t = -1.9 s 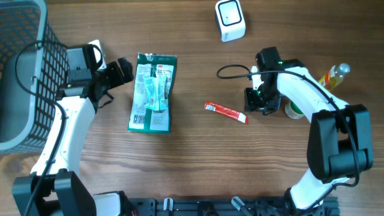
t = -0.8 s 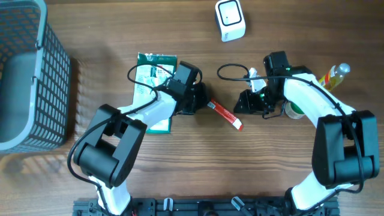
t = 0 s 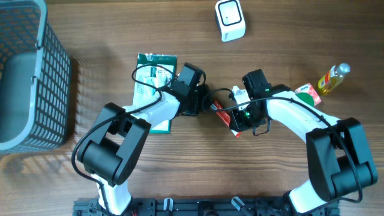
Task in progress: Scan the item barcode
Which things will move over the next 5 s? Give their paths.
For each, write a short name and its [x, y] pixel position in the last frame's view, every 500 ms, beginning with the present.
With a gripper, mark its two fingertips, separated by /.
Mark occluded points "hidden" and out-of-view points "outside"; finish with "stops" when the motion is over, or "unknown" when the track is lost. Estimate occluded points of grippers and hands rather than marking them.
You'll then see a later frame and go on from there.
red stick sachet: [225, 118] [228, 117] hidden hidden hidden [235, 11] [240, 20] [241, 19] hidden [253, 101] [254, 102]
robot's left gripper: [213, 102]/[213, 102] [212, 103]/[212, 103] [124, 55]/[139, 44] [99, 61]/[119, 44] stops
robot's right gripper: [231, 127]/[237, 126] [237, 129]/[241, 128] [234, 107]/[234, 106] [238, 49]/[239, 49] [246, 18]/[246, 18] [248, 20]/[248, 20] [254, 29]/[254, 28] [257, 21]/[257, 20] [253, 26]/[253, 25] [255, 105]/[255, 105] [246, 91]/[247, 91]

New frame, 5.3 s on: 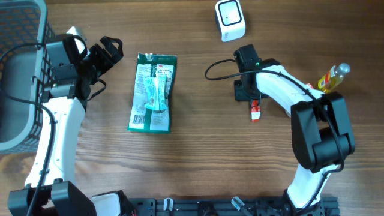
red stick sachet: [255, 102] [273, 102] [278, 102] stops
small mint-green packet: [155, 93] [155, 93] [155, 93] [155, 93] [155, 93] [155, 93] [156, 92] [171, 89] [190, 95] [203, 100] [202, 101]
robot's left gripper: [99, 61]/[119, 44] [99, 61]/[119, 44] [99, 61]/[120, 44] [138, 97]/[147, 93] [152, 98]/[152, 98] [139, 87]/[152, 83] [150, 92]/[152, 91] [166, 85]/[166, 85] [182, 91]/[182, 91] [199, 99]/[200, 99] [197, 98]/[197, 98]
robot's right gripper: [247, 96]/[248, 96] [253, 95]/[257, 96] [174, 90]/[183, 90] [188, 87]/[198, 88] [186, 86]/[196, 87] [201, 89]/[212, 91] [202, 89]/[213, 91] [197, 88]/[202, 90] [191, 91]/[197, 92] [212, 89]/[219, 91] [212, 89]/[212, 89]

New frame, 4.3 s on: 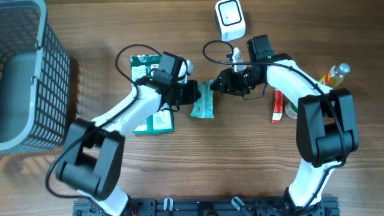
small mint-green packet: [203, 100] [203, 101] [202, 102] [199, 103] [196, 103] [193, 103] [189, 101] [185, 100] [187, 98] [194, 97] [200, 96]
robot's left gripper: [199, 95]/[199, 95] [194, 90]/[194, 90] [196, 104]/[196, 104] [192, 106]/[192, 106] [192, 107]/[192, 107] [203, 113]/[203, 113] [200, 117]/[200, 117] [182, 103]/[182, 103] [182, 103]/[182, 103] [173, 101]/[175, 101] [191, 99]/[195, 99]
robot's right gripper: [211, 88]/[219, 91] [214, 90]/[215, 90] [200, 87]/[200, 87] [199, 89]/[199, 89] [196, 85]/[197, 85] [195, 93]/[195, 93] [195, 93]/[195, 93] [195, 93]/[196, 93] [194, 93]/[198, 93] [200, 92]/[208, 95] [215, 96]/[224, 99]

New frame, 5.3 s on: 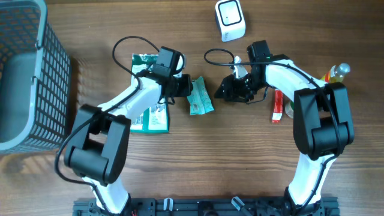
small mint-green packet: [200, 96] [211, 109] [211, 108] [209, 106] [208, 104] [207, 99] [225, 57] [246, 4] [245, 3] hidden hidden
robot's left gripper: [184, 88]/[191, 87] [209, 98]/[215, 99] [203, 110]/[204, 110] [203, 111]/[204, 111] [203, 111]/[204, 111] [125, 63]/[137, 59] [113, 69]/[138, 59] stops
robot's right gripper: [215, 96]/[225, 99] [228, 96]/[237, 99] [223, 96]/[233, 99] [212, 96]/[220, 98] [215, 99]/[217, 99] [213, 92]/[214, 92] [235, 34]/[237, 33] outside outside [215, 20]/[216, 18] [237, 31]/[239, 30]

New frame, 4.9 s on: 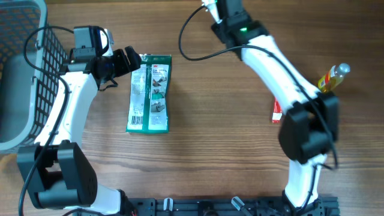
red stick sachet: [278, 102] [278, 102] [278, 102] [278, 102] [279, 102] [281, 102] [284, 101] [286, 100] stops
small mint-green packet: hidden [247, 113] [247, 113] [248, 114] [256, 117] [264, 118] [271, 117] [279, 115] stops
large green 3M package: [149, 94] [149, 94] [149, 94] [149, 94] [149, 94] [149, 94] [149, 94] [149, 94] [160, 94] [172, 95] [188, 97]
green-lidded jar: hidden [298, 106] hidden [298, 106] [298, 106] [300, 106] [304, 105] [307, 105] stops
robot's left gripper: [113, 69]/[138, 59] [113, 69]/[138, 60] [113, 69]/[138, 59] [113, 69]/[138, 59] [113, 69]/[138, 59] [113, 69]/[138, 59] [113, 69]/[138, 59] [113, 69]/[138, 59] [114, 78]/[133, 74] [132, 94]/[138, 93] [172, 101]/[177, 102]
robot's right gripper: [228, 16]/[230, 15] [242, 105]/[250, 102] [225, 95]/[250, 95] [237, 113]/[245, 113] [251, 112]/[263, 111] [258, 123]/[263, 122] [266, 113]/[281, 113] [199, 98]/[222, 101] [201, 102]/[223, 104] [200, 102]/[223, 104] [198, 105]/[220, 108]

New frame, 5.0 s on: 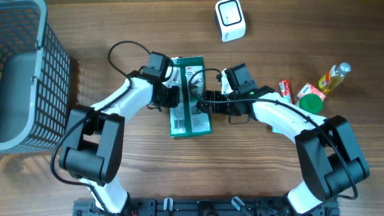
large green 3M package: [188, 97] [196, 99] [197, 99] [197, 99] [197, 99] [196, 99] [198, 87] [202, 56] [204, 24] hidden [208, 7]
robot's left gripper: [172, 101]/[177, 102] [180, 102]/[187, 104] [181, 102]/[187, 103] [182, 101]/[187, 102] [182, 101]/[187, 102] [181, 101]/[188, 102] [122, 82]/[148, 79] stops
robot's right gripper: [198, 105]/[220, 108] [194, 116]/[215, 120] [190, 120]/[211, 123] [206, 105]/[220, 108] [197, 106]/[204, 109] [200, 109]/[200, 109] [200, 109]/[200, 109] [206, 72]/[206, 72] [219, 30]/[219, 30] outside [211, 18]/[211, 18]

